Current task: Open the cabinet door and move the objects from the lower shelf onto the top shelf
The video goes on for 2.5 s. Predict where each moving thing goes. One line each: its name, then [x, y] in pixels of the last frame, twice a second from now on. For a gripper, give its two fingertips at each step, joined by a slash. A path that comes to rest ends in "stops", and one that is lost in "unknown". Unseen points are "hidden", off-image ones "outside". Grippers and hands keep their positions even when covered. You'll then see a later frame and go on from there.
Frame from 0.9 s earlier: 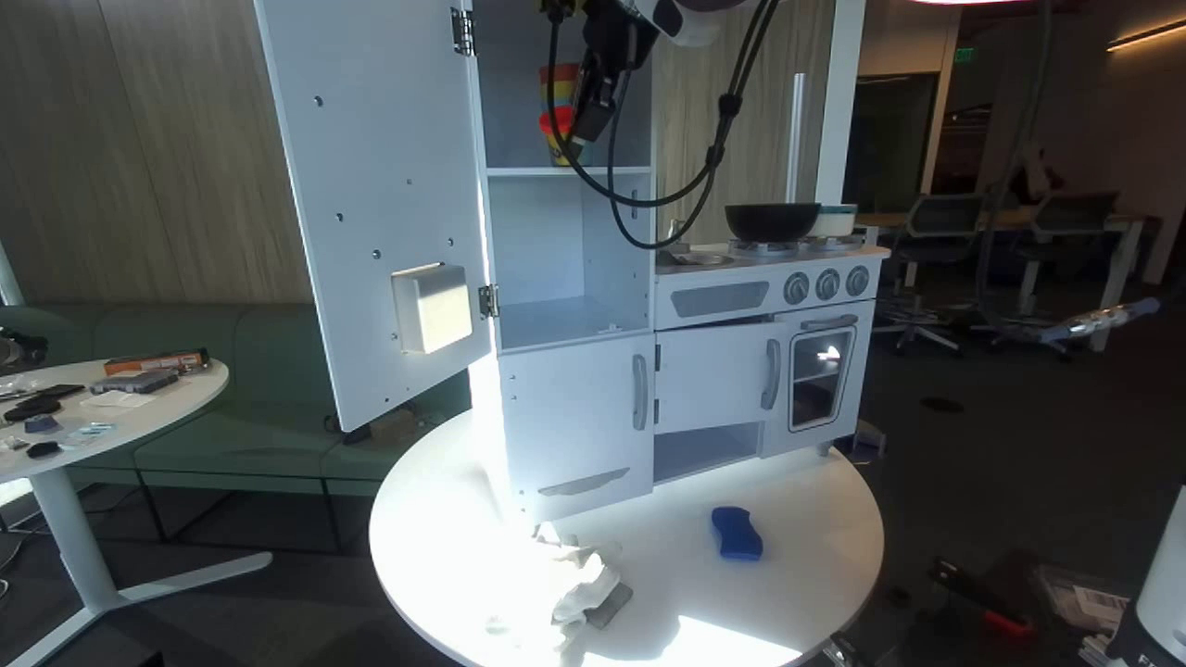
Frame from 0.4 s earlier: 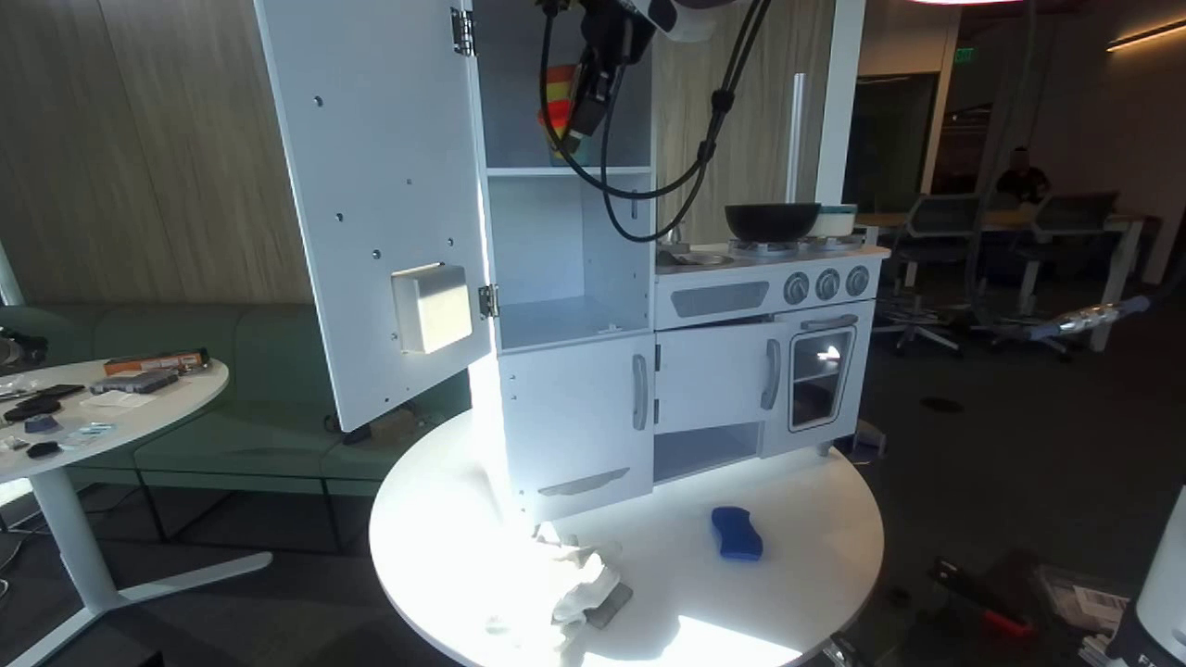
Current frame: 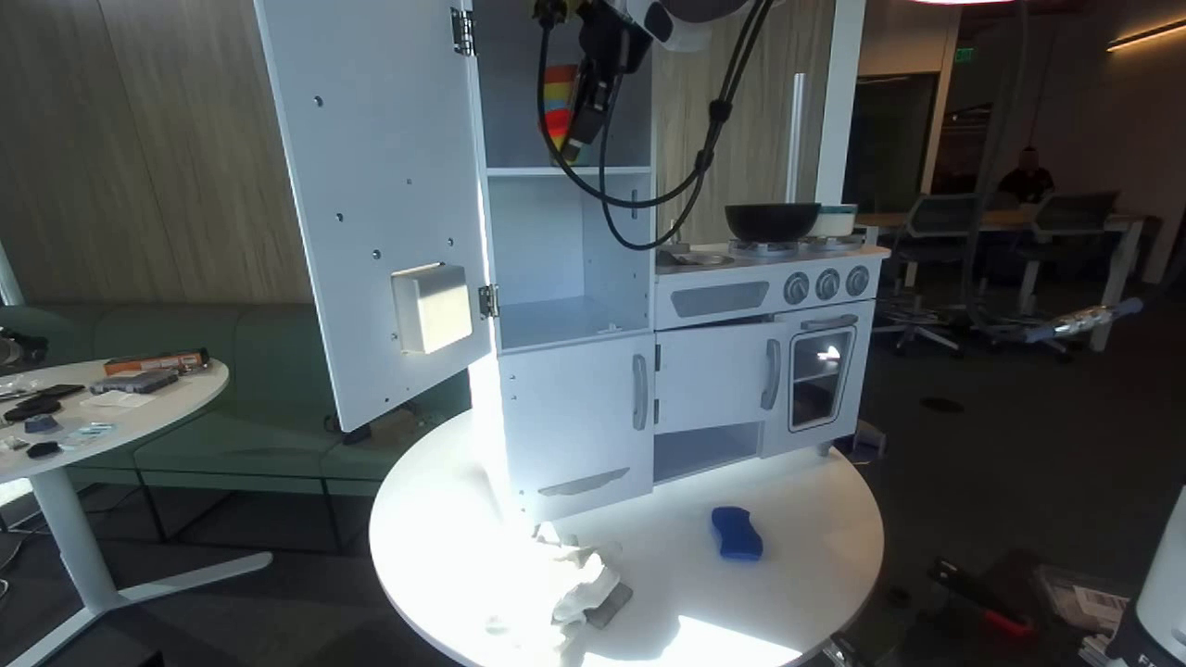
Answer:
yellow tub with red lid: [567, 135] [568, 139] [532, 91] [520, 112] [508, 134] [497, 154]
gripper: [569, 157]/[569, 139] [568, 161]/[569, 142] [539, 113]/[541, 91] [517, 131]/[518, 111] [509, 135]/[506, 99] [516, 134]/[507, 89]

